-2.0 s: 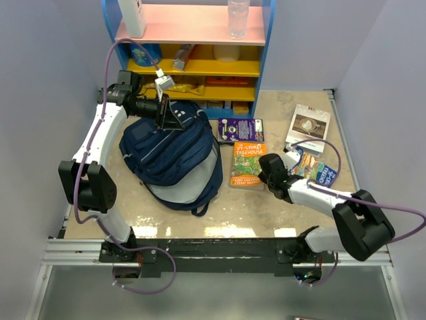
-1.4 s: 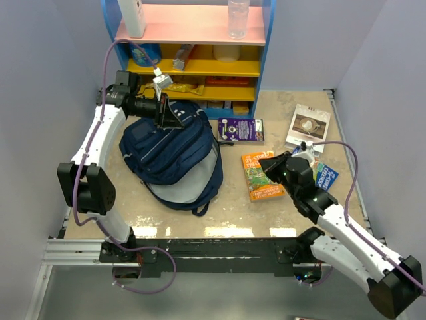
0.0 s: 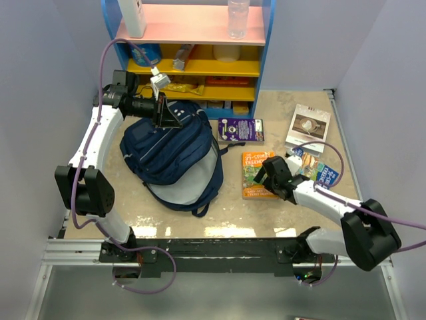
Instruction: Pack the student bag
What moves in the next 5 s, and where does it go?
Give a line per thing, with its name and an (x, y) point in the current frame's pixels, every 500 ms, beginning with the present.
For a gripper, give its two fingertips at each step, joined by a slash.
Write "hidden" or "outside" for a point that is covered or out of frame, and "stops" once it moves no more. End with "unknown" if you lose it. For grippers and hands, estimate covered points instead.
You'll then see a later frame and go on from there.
orange Treehouse book: (259, 175) (252, 175) (250, 173) (246, 170) (242, 166) (229, 149) (206, 174) (191, 170) (189, 171) (189, 171) (183, 172)
robot's left gripper: (182, 125)/(182, 125) (182, 125)/(182, 125) (182, 125)/(182, 125) (181, 128)/(181, 128) (181, 124)/(181, 124) (181, 117)/(181, 117) stops
robot's right gripper: (258, 178)/(276, 189) (253, 176)/(271, 187) (255, 173)/(266, 180) (260, 174)/(260, 174) (260, 167)/(260, 167) (248, 145)/(248, 145) (215, 165)/(215, 165) (199, 145)/(199, 145) (185, 141)/(197, 147) (196, 164)/(214, 170) (185, 168)/(197, 171)

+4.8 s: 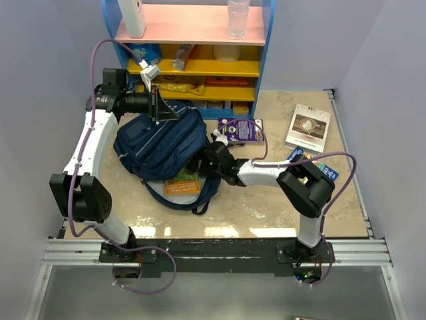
orange Treehouse book: (184, 171) (180, 173) (177, 176) (181, 177) (182, 178) (177, 179) (172, 181) stops
purple book: (241, 131) (241, 131) (241, 131) (241, 131) (241, 131) (241, 131) (241, 131) (241, 130) (245, 122) (250, 115) (240, 146)
robot's left gripper: (179, 116)/(179, 116) (179, 116)/(179, 116) (179, 116)/(179, 116) (180, 116)/(180, 116) (178, 117)/(178, 117) (175, 126)/(175, 126) (172, 132)/(172, 132) (171, 130)/(171, 130) (172, 130)/(172, 130) (172, 129)/(172, 129) (172, 124)/(172, 124)
robot's right gripper: (187, 167)/(201, 170) (183, 169)/(193, 173) (190, 172)/(190, 172) (193, 152)/(193, 152) (201, 154)/(218, 159) (239, 143)/(253, 156) (239, 131)/(250, 146) (245, 136)/(250, 142) (248, 135)/(248, 136) (259, 109)/(259, 109) (252, 153)/(253, 154)

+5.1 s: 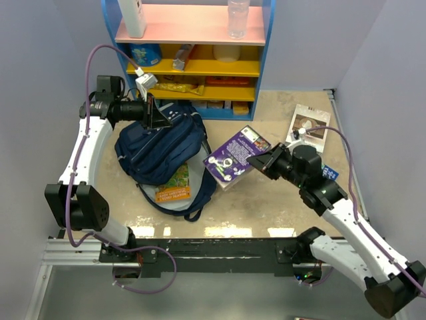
purple book: (237, 157) (198, 181) (171, 164) stops
blue Treehouse book: (310, 170) (310, 170) (310, 170) (310, 170) (310, 170) (301, 172) (289, 174) (274, 175) (257, 172) (257, 171) (250, 166)
robot's right gripper: (248, 160)/(248, 160) (208, 178)/(209, 179) (180, 159)/(194, 163) (230, 138)/(249, 147) (320, 154)/(333, 173) (328, 169)/(339, 186) (311, 162)/(324, 176) (273, 155)/(289, 164) (243, 132)/(262, 140) (258, 173)/(278, 182) (256, 167)/(263, 172)

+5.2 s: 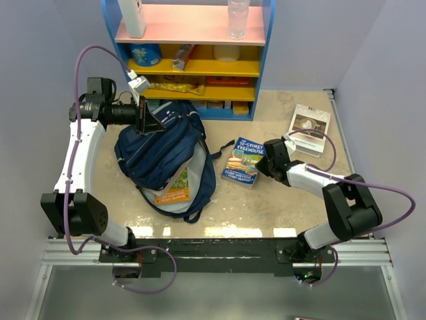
blue Treehouse book: (244, 162) (243, 164) (223, 166) (196, 167) (174, 170) (164, 173) stops
white book with coffee cup cover: (308, 129) (308, 129) (308, 129) (308, 129) (308, 129) (308, 129) (308, 129) (308, 129) (308, 129) (308, 128) (299, 131)
robot's right gripper: (258, 167)/(258, 167) (257, 164)/(257, 164) (248, 158)/(248, 158) (207, 161)/(207, 161) (184, 153)/(184, 153) (184, 158)/(201, 167) (241, 134)/(254, 146) (312, 128)/(322, 147) (319, 142)/(326, 159) (319, 145)/(322, 152) (319, 146)/(319, 146)

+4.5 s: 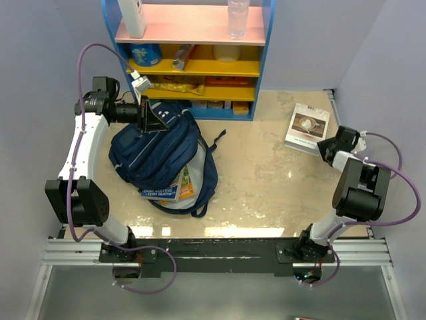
blue Treehouse book: (164, 175) (164, 175) (164, 175) (165, 174) (166, 173) (167, 173) (170, 172) (170, 171) (172, 171) stops
white book with coffee cup cover: (308, 128) (298, 131) (280, 141) (258, 149) (232, 152) (203, 157) (180, 159) (176, 160) (179, 159) (181, 158) (185, 157)
robot's left gripper: (168, 127)/(168, 127) (168, 128)/(168, 128) (168, 125)/(168, 125) (165, 120)/(165, 120) (166, 119)/(166, 119) (166, 117)/(166, 117) (167, 115)/(167, 115) (168, 116)/(168, 116) (174, 116)/(174, 116) stops
robot's right gripper: (320, 145)/(322, 150) (318, 148)/(318, 148) (301, 140)/(301, 140) (280, 146)/(280, 146) (263, 141)/(263, 141) (227, 146)/(227, 146) (193, 146)/(193, 146) (208, 162)/(210, 163) (179, 198)/(179, 198) (169, 196)/(169, 196) (178, 196)/(178, 196)

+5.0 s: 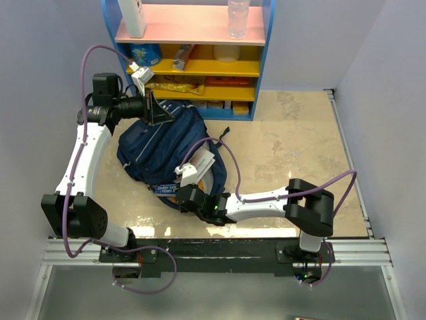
navy blue backpack: (172, 153) (172, 153) (175, 155) (178, 158) (173, 156) (169, 152) (168, 151) (180, 150) (193, 150) stops
orange Treehouse book: (179, 175) (179, 175) (181, 178) (182, 179) (179, 176) (176, 171) (175, 169) (193, 168) (213, 167) stops
white book with coffee cup cover: (186, 157) (190, 157) (193, 159) (195, 166) (192, 163) (188, 157) (186, 155) (206, 150) (227, 144) stops
robot's left gripper: (173, 117)/(173, 117) (174, 117)/(174, 117) (182, 121)/(182, 121) (202, 138)/(204, 141) (195, 137)/(198, 144) (150, 135)/(156, 148) (137, 156)/(141, 169) (177, 167)/(176, 181) (182, 162)/(183, 175) (179, 153)/(183, 167) (177, 158)/(181, 172)
robot's right gripper: (178, 196)/(178, 196) (185, 189)/(185, 189) (192, 204)/(192, 204) (225, 213)/(225, 213) (224, 190)/(224, 190) (231, 143)/(231, 143) (200, 186)/(200, 186) (190, 205)/(190, 205) (198, 206)/(215, 201) (192, 203)/(204, 200) (191, 196)/(201, 194)

